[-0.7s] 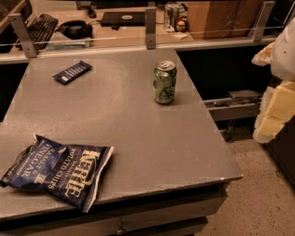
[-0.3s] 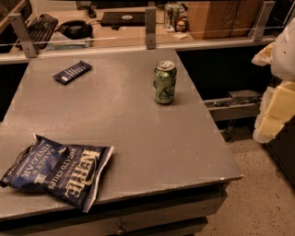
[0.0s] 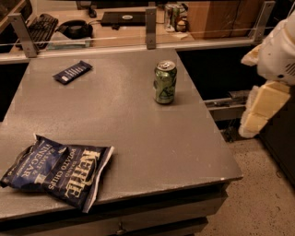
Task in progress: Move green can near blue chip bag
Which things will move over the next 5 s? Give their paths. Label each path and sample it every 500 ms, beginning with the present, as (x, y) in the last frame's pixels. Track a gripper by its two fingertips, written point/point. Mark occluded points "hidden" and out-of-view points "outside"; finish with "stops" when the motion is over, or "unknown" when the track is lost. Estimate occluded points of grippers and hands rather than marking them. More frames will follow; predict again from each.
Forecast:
green soda can: (165, 83) (165, 83) (165, 83) (165, 83) (165, 83) (165, 78) (167, 70) (164, 66) (150, 71) (121, 85) (102, 100)
robot gripper: (245, 133)/(243, 61) (218, 120)/(222, 61) (191, 109)/(198, 59) (169, 100)/(178, 57) (158, 97)/(165, 62) (155, 89)/(162, 65) (156, 81)/(162, 59) (153, 77)/(159, 55) (140, 83)/(146, 59) (112, 97)/(118, 72) (93, 113)/(99, 87)

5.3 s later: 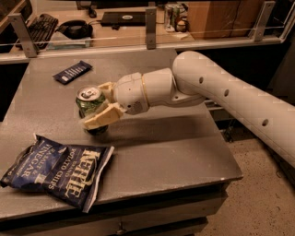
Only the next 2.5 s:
green soda can: (92, 110) (89, 117) stops
robot gripper: (83, 124)/(89, 97) (80, 130)/(86, 103) (77, 130)/(84, 105) (82, 133)/(89, 95) (109, 133)/(115, 79) (132, 129)/(137, 68)

